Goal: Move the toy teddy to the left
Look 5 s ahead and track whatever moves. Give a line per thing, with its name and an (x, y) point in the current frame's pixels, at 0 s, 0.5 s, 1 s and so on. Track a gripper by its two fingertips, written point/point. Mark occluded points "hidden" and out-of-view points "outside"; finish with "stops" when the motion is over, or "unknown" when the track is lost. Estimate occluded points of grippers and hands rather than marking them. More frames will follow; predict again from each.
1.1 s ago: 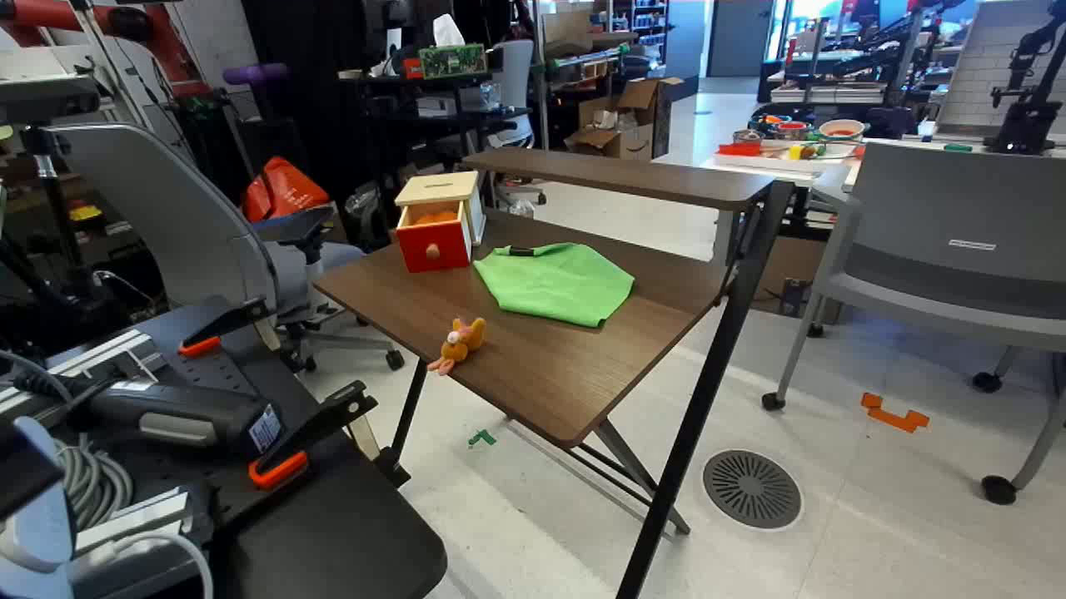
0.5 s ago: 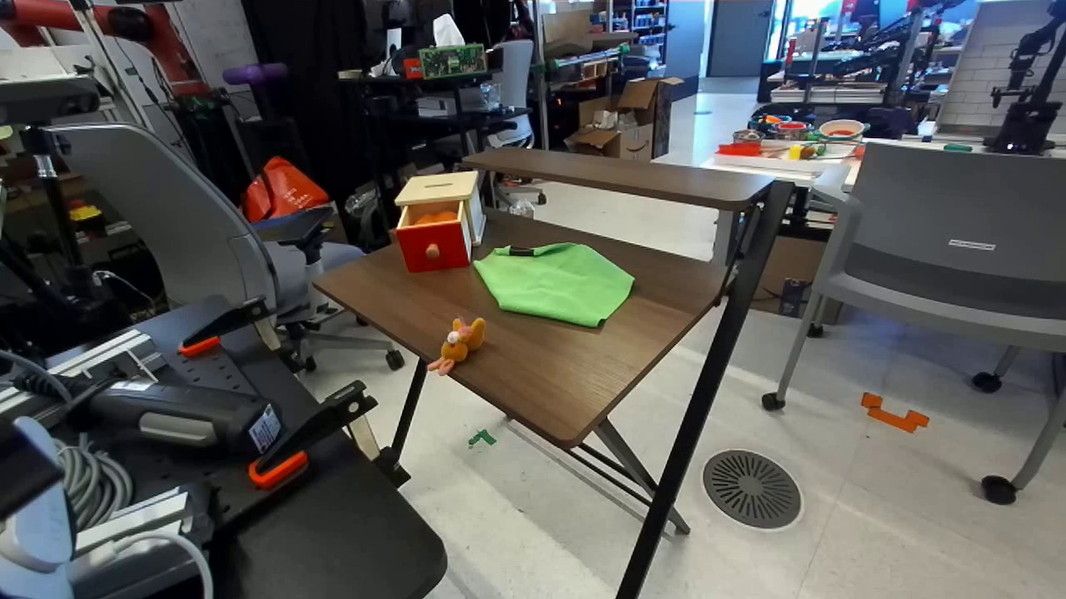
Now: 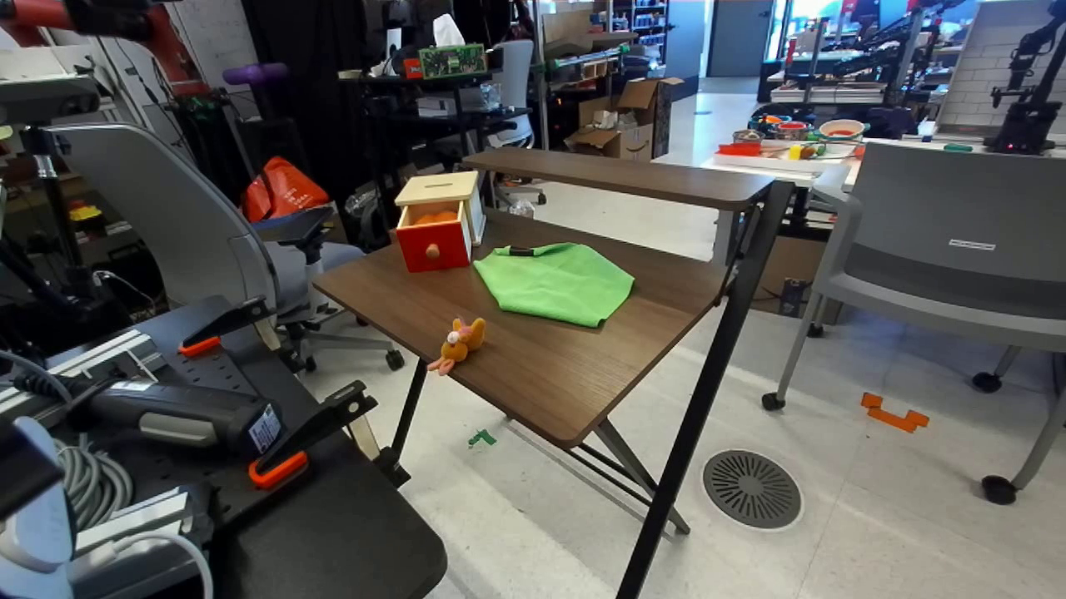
orange toy teddy: (460, 344) (460, 344) (460, 344) (460, 344) (460, 344) (460, 344) (452, 334) (440, 318) (415, 288) (370, 241) (350, 246)
gripper: (116, 2)/(98, 30) (340, 170)/(307, 159) (405, 275)/(378, 250) (420, 292)/(393, 265) (432, 306)/(406, 278) (461, 334)/(435, 306) (477, 348)/(458, 328) (457, 333)/(453, 328) (430, 285)/(427, 282) (378, 241)/(374, 238) (355, 243)/(352, 241)

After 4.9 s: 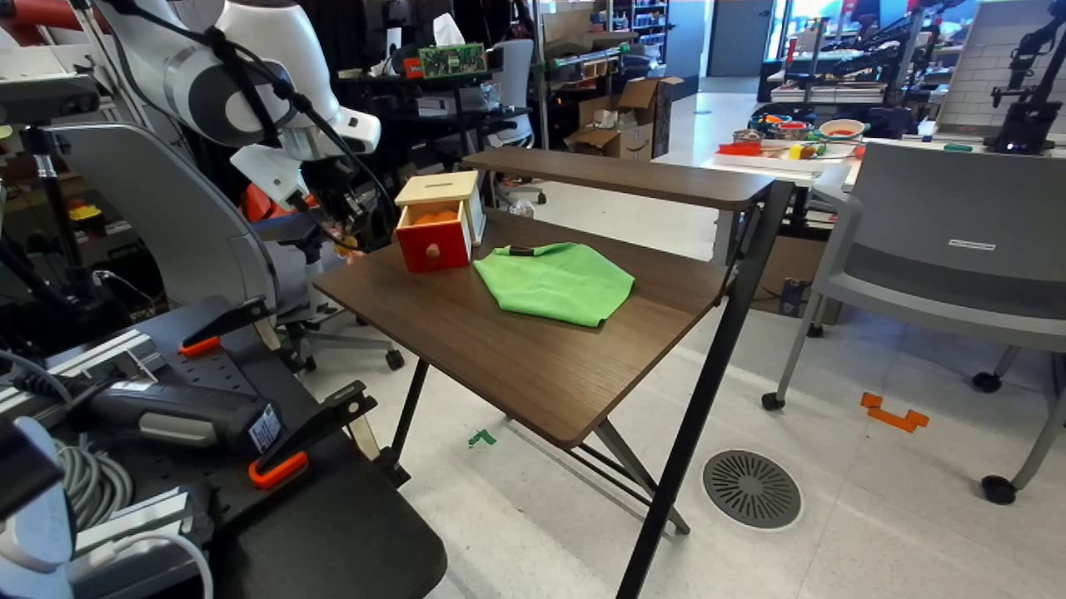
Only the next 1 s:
orange toy teddy: (350, 243) (351, 268) (354, 272)
gripper: (356, 240)/(353, 238) (360, 264)/(352, 258) (382, 269)/(358, 251)

